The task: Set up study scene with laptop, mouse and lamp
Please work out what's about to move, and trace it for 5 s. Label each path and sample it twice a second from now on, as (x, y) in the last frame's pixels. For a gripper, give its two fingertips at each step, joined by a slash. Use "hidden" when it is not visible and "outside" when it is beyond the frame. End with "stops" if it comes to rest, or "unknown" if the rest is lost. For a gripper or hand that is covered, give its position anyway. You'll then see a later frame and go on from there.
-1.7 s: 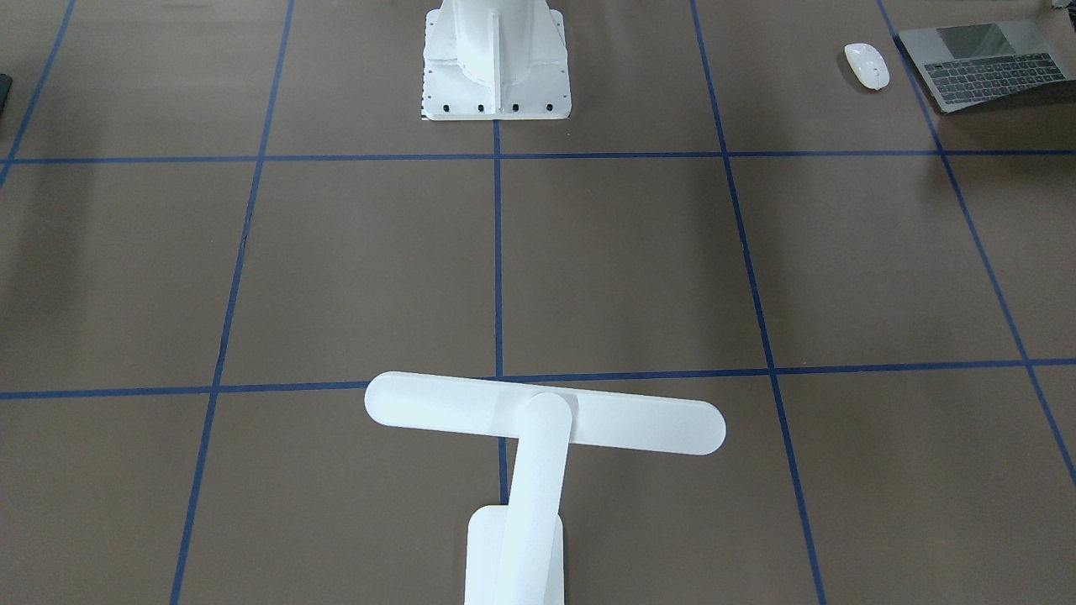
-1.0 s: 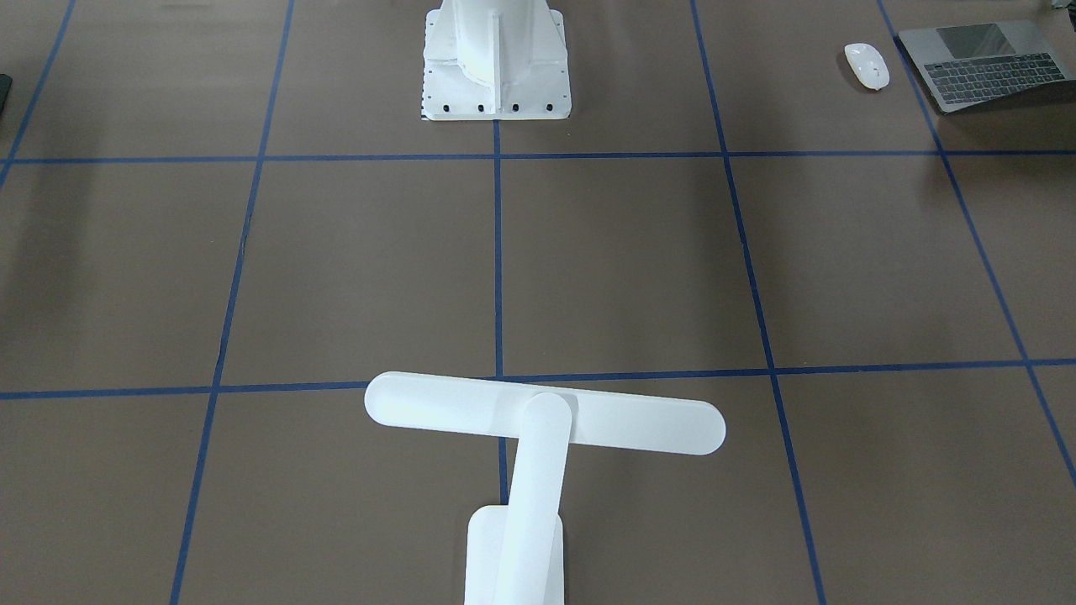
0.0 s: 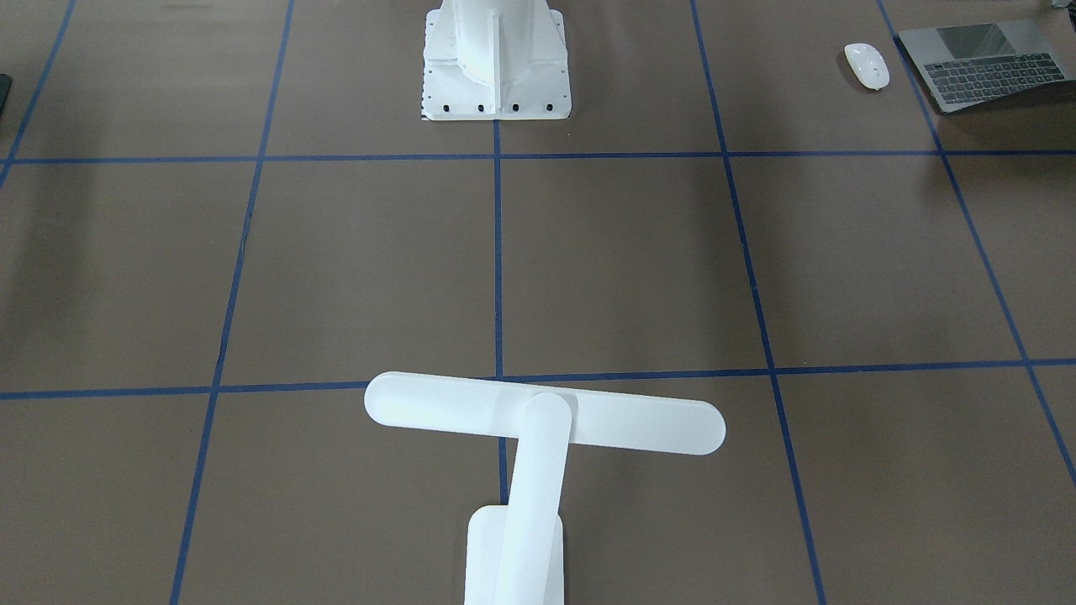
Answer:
grey laptop: (999, 69) (999, 69) (999, 69) (999, 69) (999, 69) (999, 69) (999, 69) (999, 69) (1000, 70) (1003, 72) (1015, 88)

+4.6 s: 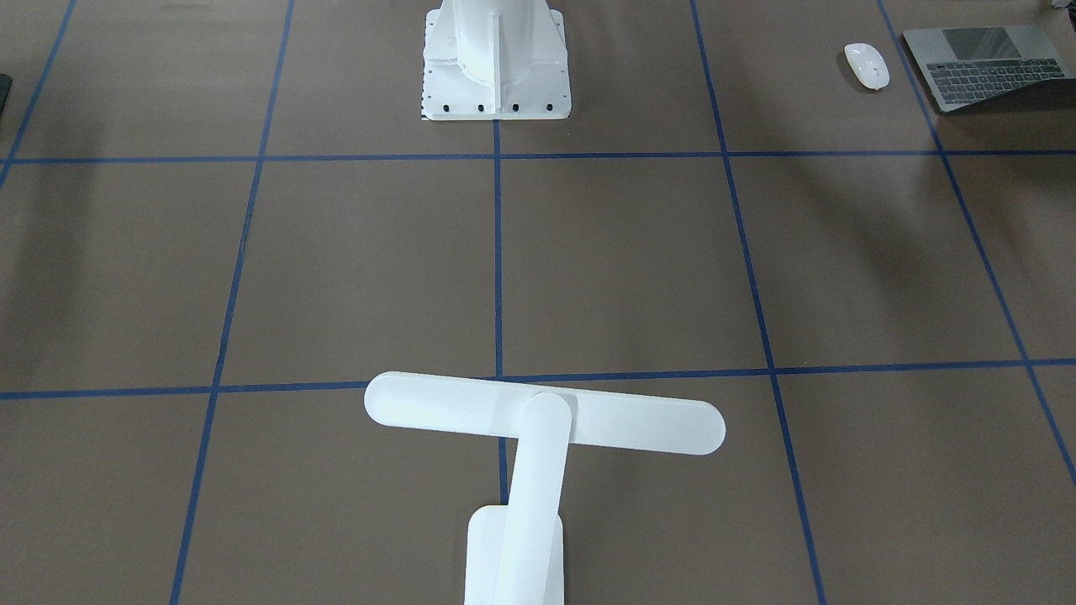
grey laptop: (1004, 72) (1019, 95) (1035, 117) (1051, 139) (1037, 157) (982, 175) (888, 193) (794, 200) (699, 196) (661, 190) (650, 204)
robot's left gripper: outside outside outside outside outside outside (976, 161)/(976, 165) (830, 178)/(831, 182) (732, 171)/(733, 175) (692, 163)/(692, 167) (685, 182)/(685, 186)

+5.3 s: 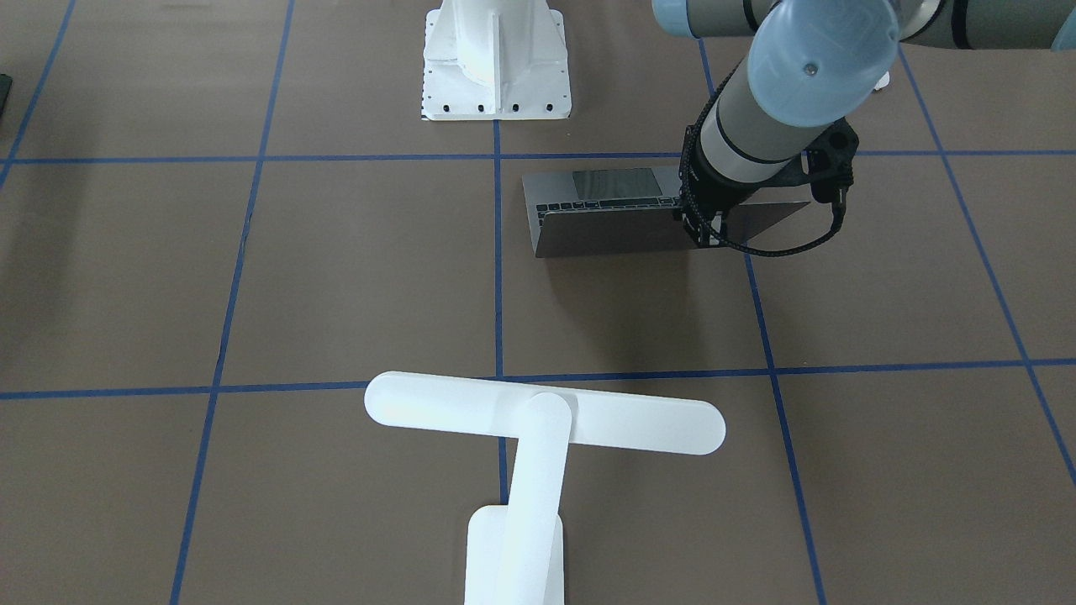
grey laptop: (642, 213) (636, 234) (633, 250) (632, 263) (630, 276) (630, 282) (629, 288) stops
robot's left gripper: (682, 211)/(682, 215) (680, 250)/(681, 254) (683, 292)/(683, 296) (673, 320)/(673, 324) (670, 325)/(671, 329) (667, 327)/(667, 331) (669, 323)/(670, 338) (672, 296)/(679, 365) (685, 295)/(694, 368) (746, 270)/(752, 341) (847, 240)/(841, 307)

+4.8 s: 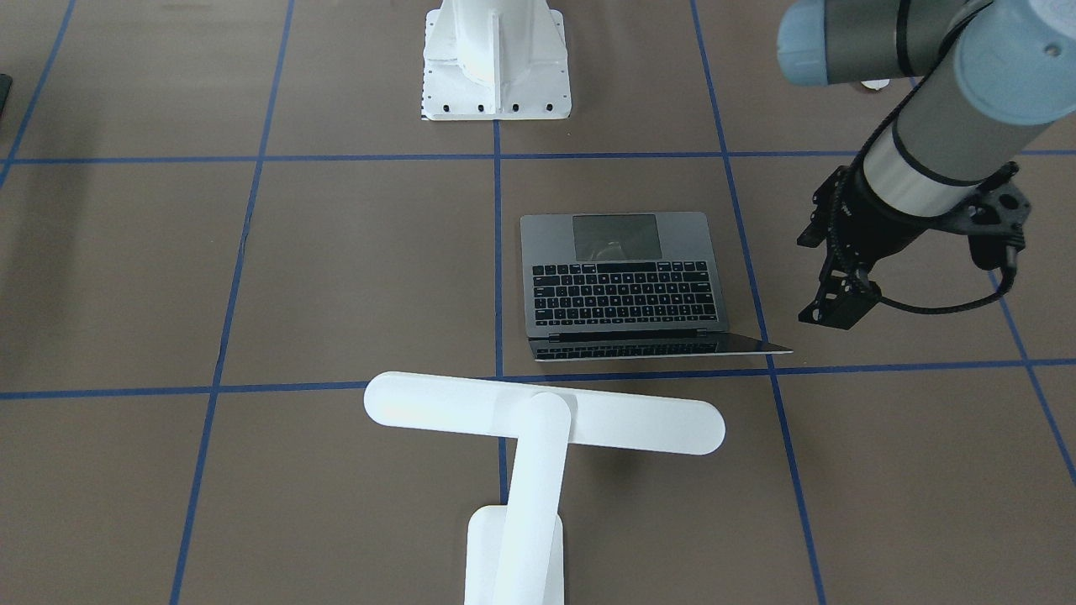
robot's left gripper: (805, 249)/(806, 318) (883, 227)/(870, 288) (886, 200)/(859, 250) (876, 192)/(832, 231) (890, 194)/(839, 224) (891, 193)/(838, 220) (886, 190)/(833, 216) (884, 189)/(831, 215) (883, 187)/(829, 213) (878, 186)/(825, 212) (858, 183)/(806, 209)

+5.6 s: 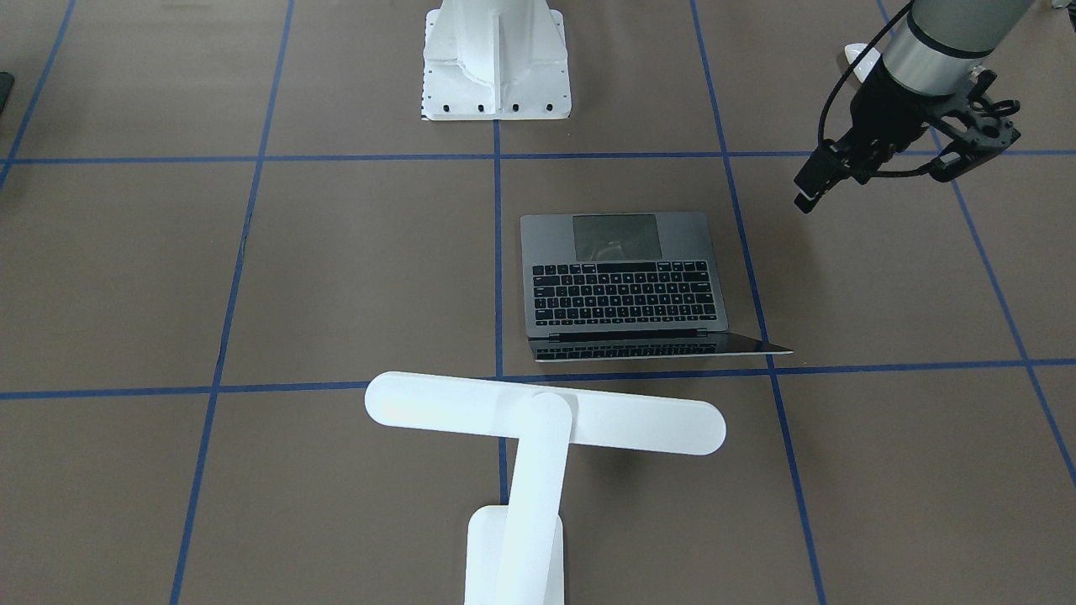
black mouse pad: (3, 91) (5, 88) (6, 85) (9, 92) (11, 103) (28, 111) (98, 111) (168, 111) (235, 117) (286, 171) (332, 212)
robot's left gripper: (855, 182)/(803, 208) (855, 182)/(803, 208) (855, 183)/(802, 208) (852, 183)/(799, 209) (854, 184)/(802, 210) (866, 190)/(813, 217) (870, 189)/(817, 217) (885, 188)/(832, 216) (905, 188)/(848, 212) (931, 188)/(872, 210) (949, 195)/(889, 218)
robot's right gripper: outside outside outside outside outside outside (49, 124)/(48, 125) (167, 104)/(167, 105) (225, 123)/(224, 124) (276, 185)/(275, 186) (339, 227)/(338, 228)

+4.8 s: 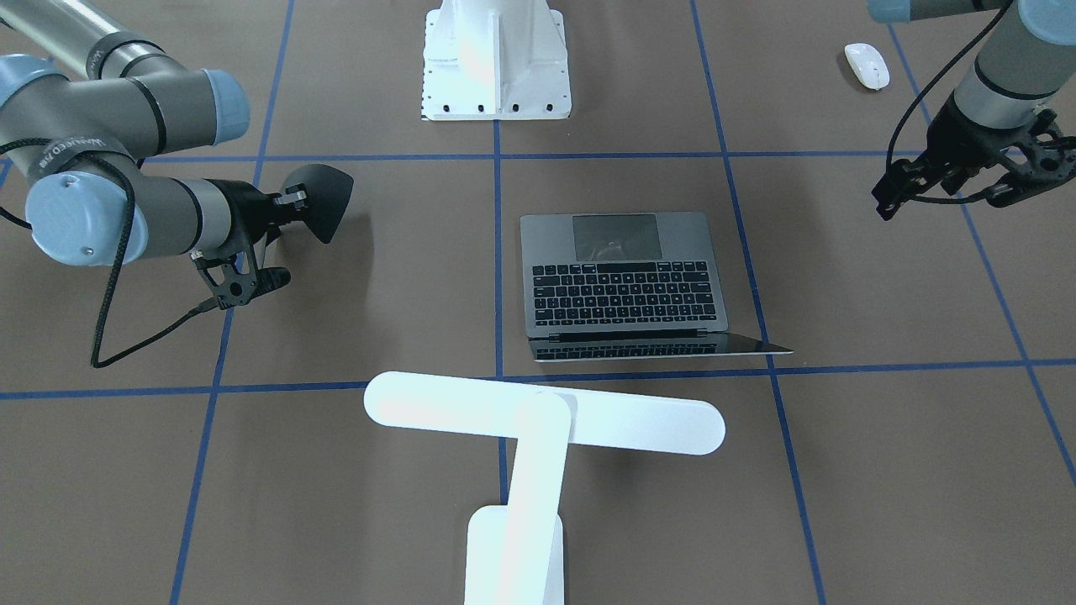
black mouse pad: (314, 202) (355, 226) (389, 244) (407, 249) (415, 253) (418, 258) stops
robot's left gripper: (945, 191)/(884, 214) (951, 197)/(891, 220) (955, 197)/(896, 222) (956, 198)/(896, 223) (957, 200)/(898, 225) (958, 200)/(899, 225) (959, 201)/(900, 226) stops
robot's right gripper: (311, 213)/(310, 213) (366, 241)/(366, 241) (396, 256)/(395, 256) (422, 261)/(422, 261) (443, 266)/(442, 266) (445, 277)/(445, 277) (448, 284)/(448, 284) (447, 288)/(447, 288) (444, 289)/(444, 289) (452, 285)/(436, 292) (464, 284)/(420, 305)

